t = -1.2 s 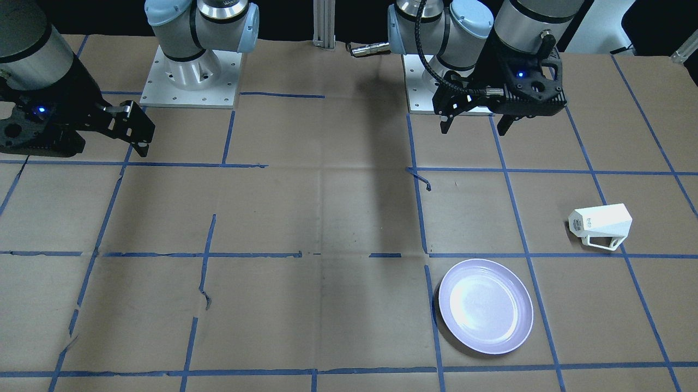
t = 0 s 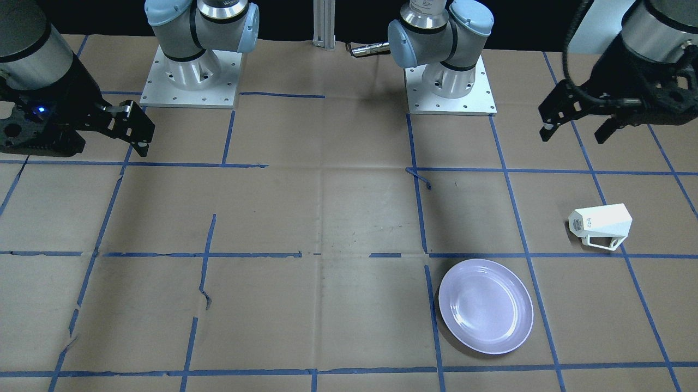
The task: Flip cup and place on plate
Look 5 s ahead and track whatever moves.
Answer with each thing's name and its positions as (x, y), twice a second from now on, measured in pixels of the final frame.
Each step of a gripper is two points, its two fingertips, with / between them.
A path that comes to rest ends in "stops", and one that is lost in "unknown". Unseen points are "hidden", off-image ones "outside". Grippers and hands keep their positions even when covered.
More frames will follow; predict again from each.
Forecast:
white faceted cup with handle: (600, 224) (600, 224) (600, 224) (600, 224) (600, 224) (604, 221) (609, 218) (593, 220) (573, 229) (536, 261) (512, 282)
robot's left gripper: (604, 140)/(554, 138) (675, 144)/(632, 139) (676, 171)/(646, 162) (656, 205)/(637, 194) (632, 221)/(618, 209) (612, 221)/(605, 212) (612, 208)/(611, 206) (607, 199)/(606, 199) (560, 216)/(558, 216) (515, 246)/(513, 245) (500, 267)/(498, 266)

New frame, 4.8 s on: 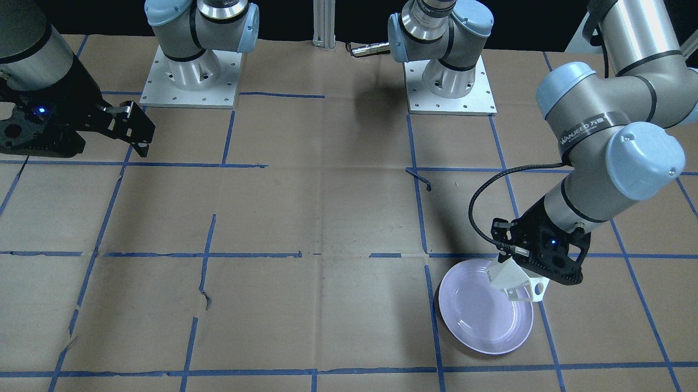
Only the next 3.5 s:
white faceted cup with handle: (516, 278) (507, 286) (498, 294) stops
robot's left gripper: (505, 258)/(503, 258) (493, 274)/(491, 273) (486, 282)/(484, 281) (485, 283)/(479, 280) (503, 282)/(466, 269) (494, 234)/(447, 225) (493, 176)/(439, 168) (498, 154)/(443, 147)

